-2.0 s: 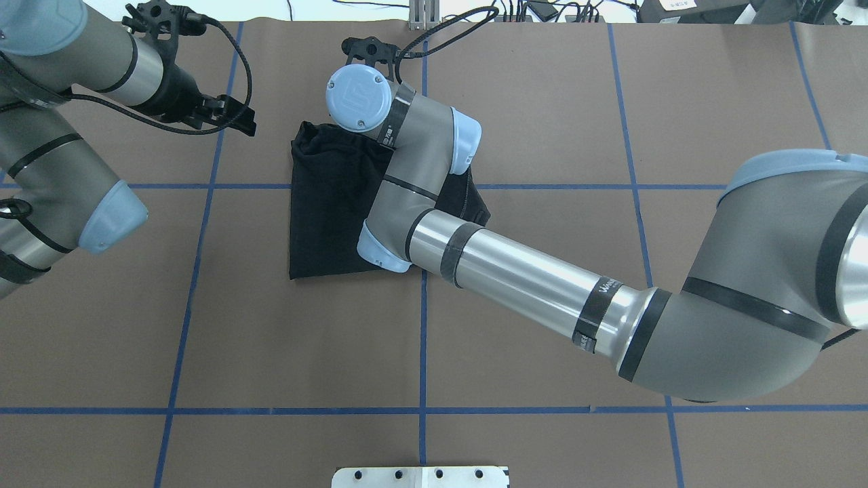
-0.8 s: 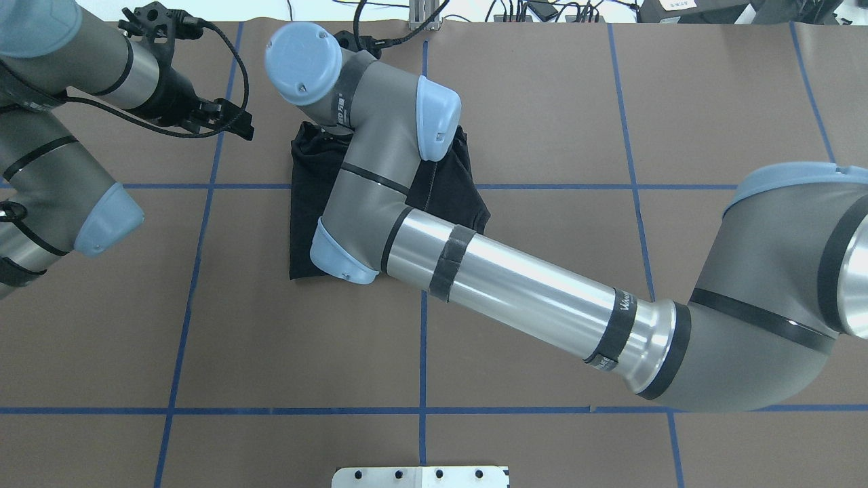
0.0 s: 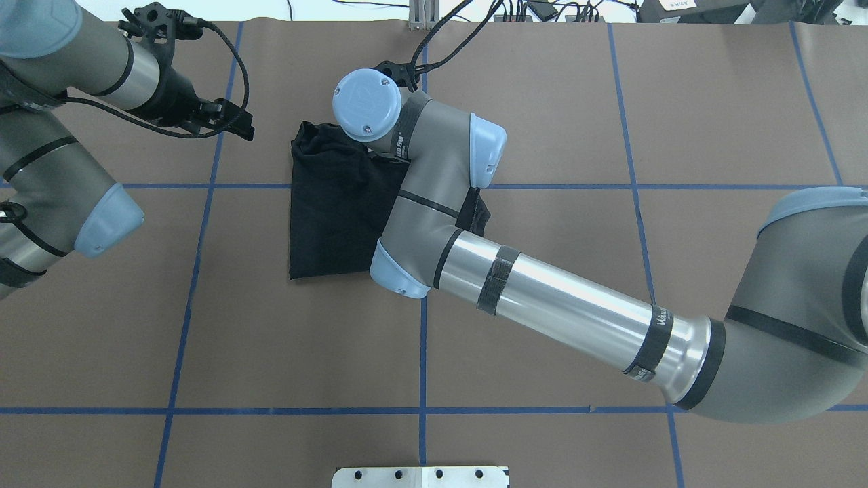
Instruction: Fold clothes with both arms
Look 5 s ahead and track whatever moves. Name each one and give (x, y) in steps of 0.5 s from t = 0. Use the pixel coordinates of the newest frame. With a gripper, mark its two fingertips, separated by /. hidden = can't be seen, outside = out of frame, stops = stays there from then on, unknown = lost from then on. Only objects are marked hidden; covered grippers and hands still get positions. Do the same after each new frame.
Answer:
robot's left gripper: (202, 129)/(251, 136) (202, 129)/(251, 135) (203, 128)/(252, 134) (203, 128)/(252, 134) (191, 136)/(240, 143) (151, 136)/(204, 147) (14, 117)/(72, 140) outside outside outside outside
robot's right gripper: (416, 148)/(416, 148) (432, 134)/(432, 134) (443, 113)/(443, 113) (437, 107)/(437, 107) (444, 106)/(470, 105) (499, 122)/(551, 114) (596, 141)/(650, 128) (730, 155)/(785, 140) outside outside outside

